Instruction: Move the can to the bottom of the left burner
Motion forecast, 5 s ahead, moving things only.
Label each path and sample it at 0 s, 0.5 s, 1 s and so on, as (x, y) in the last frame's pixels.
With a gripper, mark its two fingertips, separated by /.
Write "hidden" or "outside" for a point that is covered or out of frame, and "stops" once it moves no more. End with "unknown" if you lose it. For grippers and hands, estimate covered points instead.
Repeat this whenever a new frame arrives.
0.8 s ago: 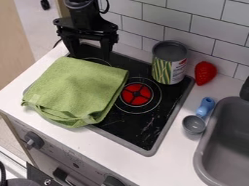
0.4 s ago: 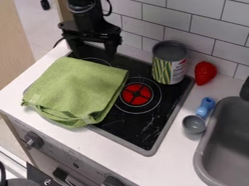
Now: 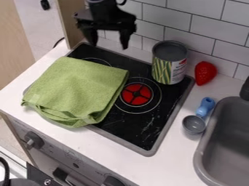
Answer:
green bean can: (169, 63) (169, 63) (169, 63) (169, 63) (169, 63) (168, 66) (163, 71) (152, 79) (146, 91) (139, 102) (134, 109)
black robot gripper: (94, 45)/(125, 49) (112, 35)/(141, 39) (131, 29)/(159, 34) (150, 30)/(177, 34) (160, 38)/(188, 43) (160, 48)/(188, 53) (154, 55)/(184, 60) (143, 66)/(173, 71) (134, 77)/(166, 81) (127, 86)/(161, 91) (127, 85)/(161, 90)

